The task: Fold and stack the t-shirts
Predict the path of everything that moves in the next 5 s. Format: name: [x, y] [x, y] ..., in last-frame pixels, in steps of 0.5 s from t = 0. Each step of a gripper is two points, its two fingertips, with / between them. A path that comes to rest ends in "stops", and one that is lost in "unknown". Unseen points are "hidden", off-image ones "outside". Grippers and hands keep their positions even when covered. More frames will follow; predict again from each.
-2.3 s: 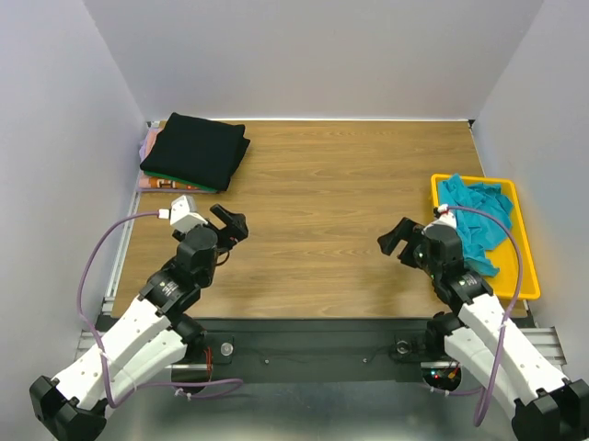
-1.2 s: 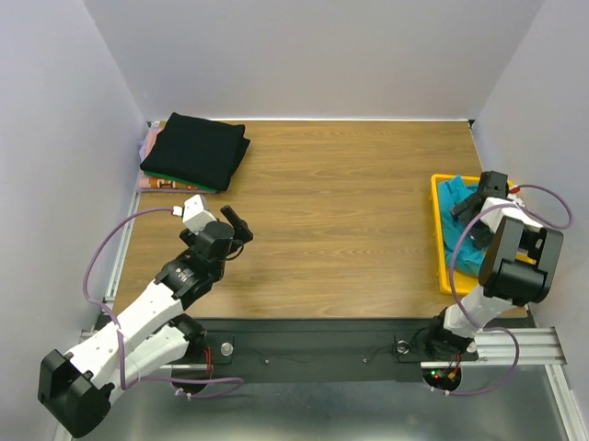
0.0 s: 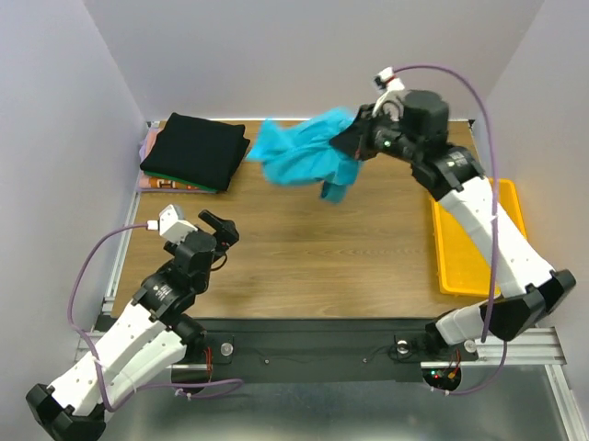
turquoise t-shirt: [306, 154] [307, 200] [314, 231] [317, 244] [312, 244] [305, 224] [307, 215] [306, 258] [306, 278] [306, 278] [302, 273]
robot's left gripper: [206, 241]/[229, 222] [205, 248]/[227, 226] [234, 264]/[259, 249] [255, 249]/[277, 238] [258, 245]/[258, 245] [207, 188]/[207, 188] [113, 183]/[113, 183] [206, 199]/[206, 199] [219, 242]/[219, 242] [221, 247]/[221, 247] [220, 248]/[220, 248]
robot's right gripper: [339, 139]/[340, 139] [365, 209]/[396, 212] [344, 256]/[374, 256] [348, 263]/[375, 266] [361, 251]/[361, 251] [414, 181]/[414, 181] [526, 148]/[526, 148] [411, 181]/[411, 181] [351, 215]/[378, 218] [287, 242]/[299, 238] [301, 230]/[301, 230]

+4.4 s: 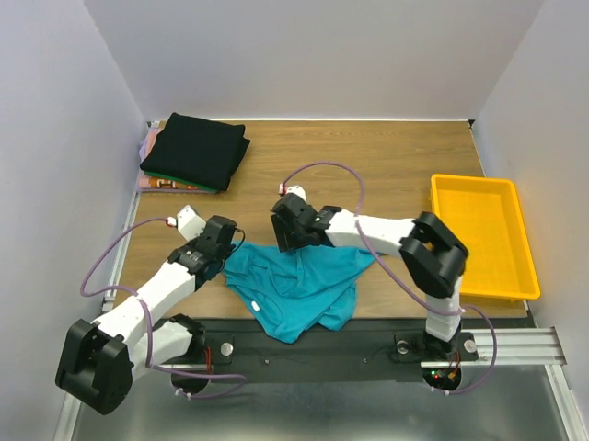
turquoise t-shirt: [306, 278] [306, 278] [292, 259] [285, 223] [279, 198] [285, 127] [305, 118] [318, 174] [321, 201] [321, 210] [321, 218]
robot's left gripper: [222, 246]/[222, 246] [221, 247]/[221, 247] [208, 228]/[208, 228] [136, 172]/[136, 172] [166, 108]/[166, 108] [195, 25]/[195, 25] [201, 84]/[201, 84] [253, 235]/[253, 235] [258, 260]/[258, 260] [247, 279]/[247, 279] [247, 276]/[247, 276]
robot's right gripper: [284, 241]/[304, 235] [297, 232]/[297, 232] [339, 199]/[339, 199] [442, 137]/[442, 137] [409, 105]/[409, 105] [416, 41]/[416, 41] [431, 89]/[431, 89] [407, 242]/[407, 242] [413, 252]/[413, 252] [418, 257]/[418, 257] [422, 266]/[422, 266]

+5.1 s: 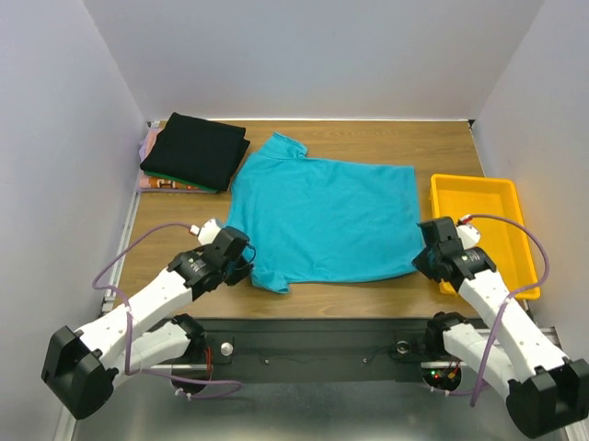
turquoise t-shirt: [321, 219] [322, 213] [322, 207] [323, 202] [323, 202] [323, 197] stops
robot's left gripper: [250, 268]/[250, 268] [249, 227]/[249, 227] [252, 203]/[252, 203] [243, 201]/[268, 186] [266, 223]/[293, 213] [265, 207]/[291, 197] [262, 174]/[288, 164] [257, 191]/[283, 180] [261, 203]/[283, 197] [268, 206]/[276, 204] [270, 191]/[275, 190]
robot's right gripper: [421, 265]/[421, 265] [422, 237]/[422, 237] [421, 220]/[421, 220] [402, 197]/[427, 211] [368, 226]/[394, 238] [367, 219]/[391, 232] [369, 221]/[394, 233] [371, 222]/[396, 233] stops

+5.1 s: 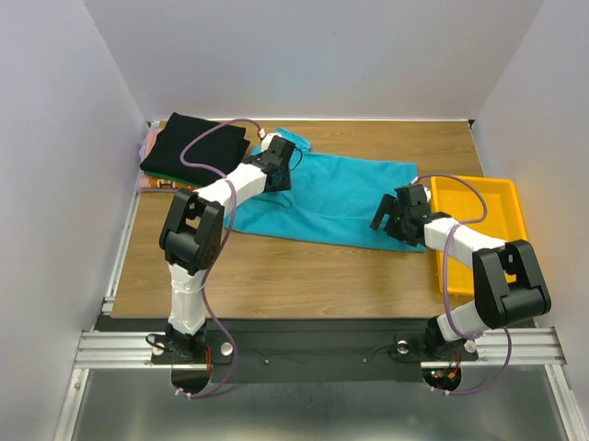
turquoise t-shirt: [325, 196] [325, 196] [325, 196] [325, 196] [325, 196] [326, 199] [323, 221] [322, 237] stops
robot's left gripper: [264, 187]/[284, 184] [260, 187]/[288, 184] [268, 207]/[296, 202] [278, 175]/[305, 171] [265, 173]/[293, 168] [250, 208]/[277, 200] [236, 244]/[261, 228] [223, 268]/[247, 248] [244, 162]/[271, 146] [255, 161]/[279, 152] [263, 162]/[279, 155]
robot's right gripper: [373, 225]/[399, 237] [373, 225]/[399, 237] [373, 225]/[399, 237] [373, 225]/[399, 237] [373, 221]/[400, 232] [370, 217]/[397, 226] [374, 235]/[399, 247] [378, 244]/[403, 257] [380, 184]/[407, 198] [389, 180]/[415, 193] [392, 184]/[419, 196]

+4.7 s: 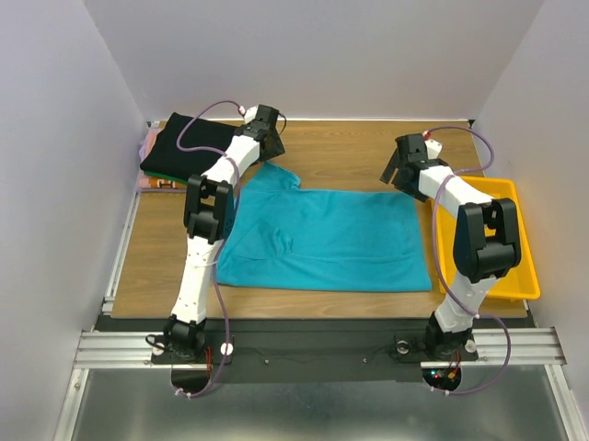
turquoise t-shirt: [322, 237] [322, 237] [322, 237] [322, 237] [321, 237] [321, 237] [321, 238] [321, 239] [322, 242] [322, 248] [323, 253]
robot's left gripper: [259, 161]/[278, 154] [265, 165]/[278, 160] [271, 163]/[271, 163] [269, 166]/[269, 166] [266, 162]/[266, 162] [265, 174]/[265, 174] [267, 179]/[267, 179] [267, 180]/[267, 180] [264, 196]/[264, 196] [252, 223]/[252, 223] [252, 247]/[252, 247]
robot's right gripper: [391, 182]/[418, 195] [394, 184]/[420, 196] [392, 172]/[416, 185] [394, 184]/[407, 190] [402, 187]/[402, 187] [409, 190]/[409, 190] [396, 185]/[405, 190] [399, 187]/[399, 187] [405, 197]/[405, 197] [409, 212]/[409, 212] [409, 218]/[409, 218]

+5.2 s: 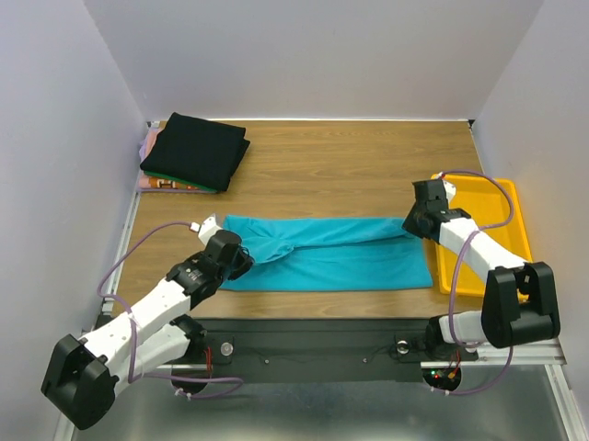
turquoise t-shirt: [323, 254] [324, 255] [320, 249] [316, 243] [311, 239] [310, 233] stops
robot's left gripper: [251, 259]/[252, 258] [238, 274]/[261, 257] [256, 251]/[282, 237] [276, 206]/[301, 195] [309, 163]/[333, 154] [314, 162]/[337, 152] [303, 176]/[333, 170] [279, 314]/[309, 310] [277, 321]/[299, 315] [291, 315]/[294, 314] [294, 307]/[294, 307]
robot's right gripper: [410, 228]/[410, 228] [402, 226]/[419, 236] [372, 227]/[398, 238] [358, 247]/[383, 257] [307, 306]/[333, 304] [307, 320]/[334, 312] [321, 291]/[349, 289] [337, 296]/[367, 295] [348, 304]/[372, 306] [355, 308]/[364, 308] [353, 299]/[353, 299]

